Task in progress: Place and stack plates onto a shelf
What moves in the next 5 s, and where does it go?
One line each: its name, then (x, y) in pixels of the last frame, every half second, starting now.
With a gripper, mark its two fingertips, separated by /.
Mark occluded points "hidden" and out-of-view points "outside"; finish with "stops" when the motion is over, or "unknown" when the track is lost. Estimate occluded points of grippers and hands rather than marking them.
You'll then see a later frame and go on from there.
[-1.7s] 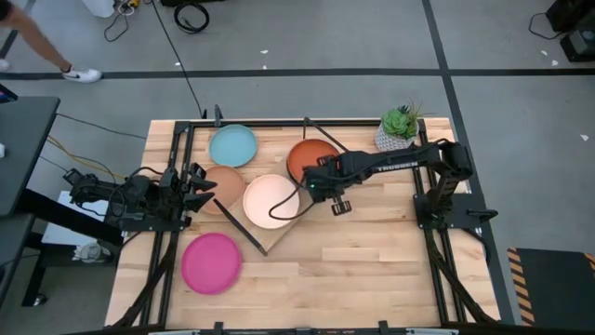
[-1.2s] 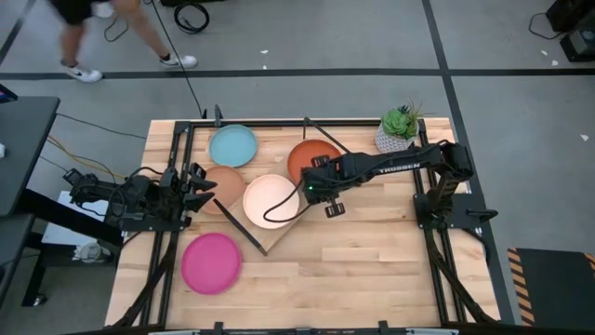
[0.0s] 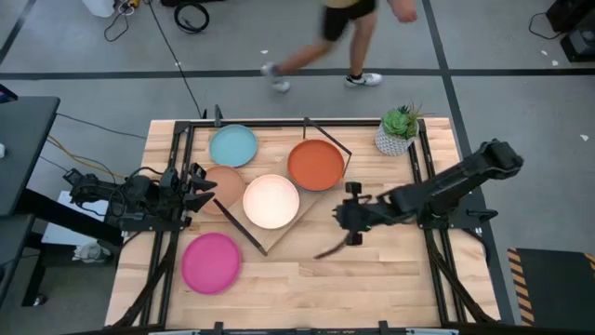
blue plate: (232, 146) (232, 146) (232, 146) (232, 146) (232, 146) (232, 146) (232, 146) (232, 146) (233, 146) (236, 147) (250, 141)
robot's left gripper: (216, 185)/(213, 194) (213, 183)/(210, 192) (206, 154)/(207, 160) (207, 134)/(213, 137) (236, 146)/(242, 147) (232, 134)/(238, 138) (213, 134)/(219, 136) (213, 135)/(219, 137) (211, 137)/(218, 140) (217, 140)/(217, 140) (229, 122)/(230, 122)
robot's right gripper: (333, 215)/(333, 210) (340, 216)/(340, 212) (345, 221)/(344, 217) (345, 225)/(344, 221) (345, 227)/(344, 223) (342, 218)/(342, 214) (339, 208)/(339, 204) stops

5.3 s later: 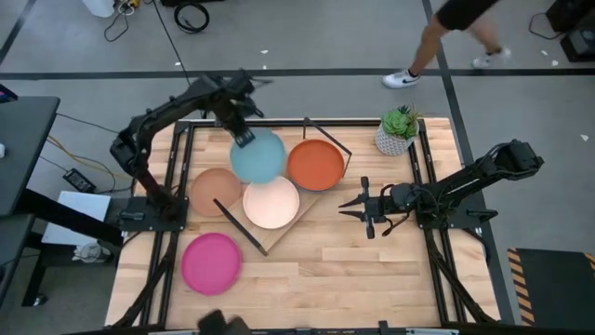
blue plate: (258, 156) (268, 198) (270, 199) (272, 200) stops
robot's left gripper: (246, 136)/(246, 136) (265, 169)/(265, 170) (268, 172)/(268, 173) (267, 166)/(269, 173) (283, 168)/(284, 176) (287, 181)/(288, 189) (273, 176)/(273, 184) (257, 165)/(259, 172) (230, 165)/(233, 171) (227, 167)/(230, 174) (226, 170)/(226, 170)

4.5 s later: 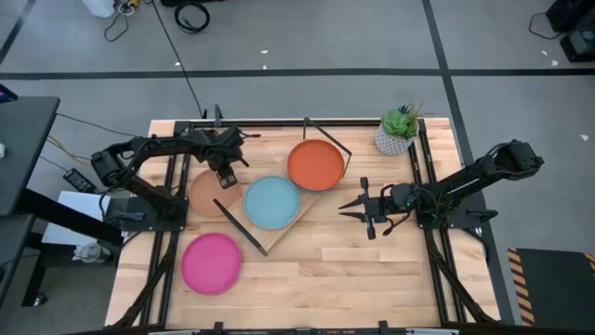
tan plate: (216, 192) (222, 186) (229, 180) (243, 186) (258, 195) (274, 204) (276, 209) stops
robot's left gripper: (227, 167)/(230, 174) (226, 170)/(226, 170) (225, 158)/(225, 158) (239, 140)/(239, 140) (276, 172)/(276, 172) (278, 178)/(278, 179) (276, 181)/(276, 182) (279, 180)/(279, 189) (296, 210)/(293, 221) (271, 273)/(270, 285) (226, 284)/(231, 291)

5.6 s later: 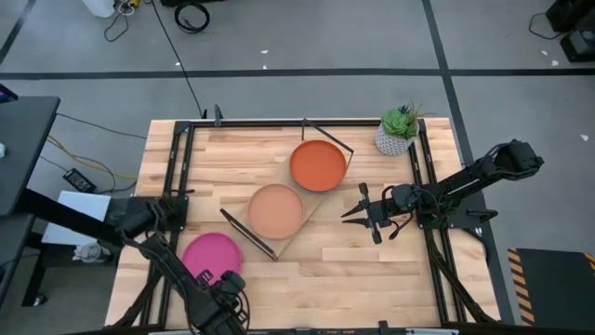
magenta plate: (211, 263) (211, 263) (212, 274) (259, 295) (300, 257) (306, 202) (311, 167) (317, 162) stops
robot's left gripper: (222, 294)/(227, 300) (220, 287)/(224, 293) (224, 303)/(224, 303) outside (301, 289)/(301, 291) (304, 214)/(304, 215) (294, 189)/(293, 190) (292, 174)/(292, 174) (296, 173)/(295, 173) (301, 173)/(299, 175) (303, 177)/(299, 181)

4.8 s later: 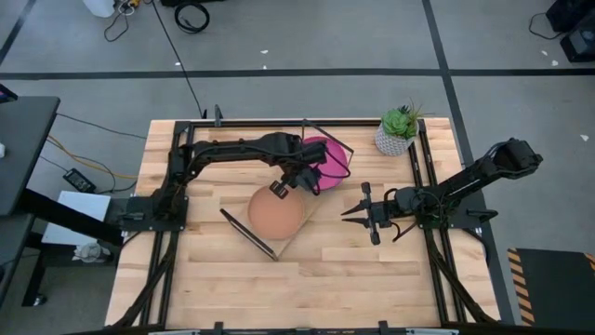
robot's left gripper: (303, 177)/(299, 181) (307, 172)/(304, 177) (305, 175)/(303, 179) (304, 185)/(302, 189) (297, 189)/(297, 190) (283, 185)/(283, 185) (264, 183)/(264, 183) (249, 184)/(249, 185) (238, 187)/(238, 187) (233, 190)/(233, 191) (234, 191)/(234, 192)
robot's right gripper: (342, 219)/(341, 215) (342, 219)/(341, 215) (342, 220)/(341, 216) (342, 220)/(341, 216) (351, 212)/(351, 210) (358, 208)/(358, 207) (357, 210)/(357, 209) (357, 211)/(357, 210) (360, 207)/(360, 206) (367, 207)/(366, 207) (368, 209)/(368, 208)

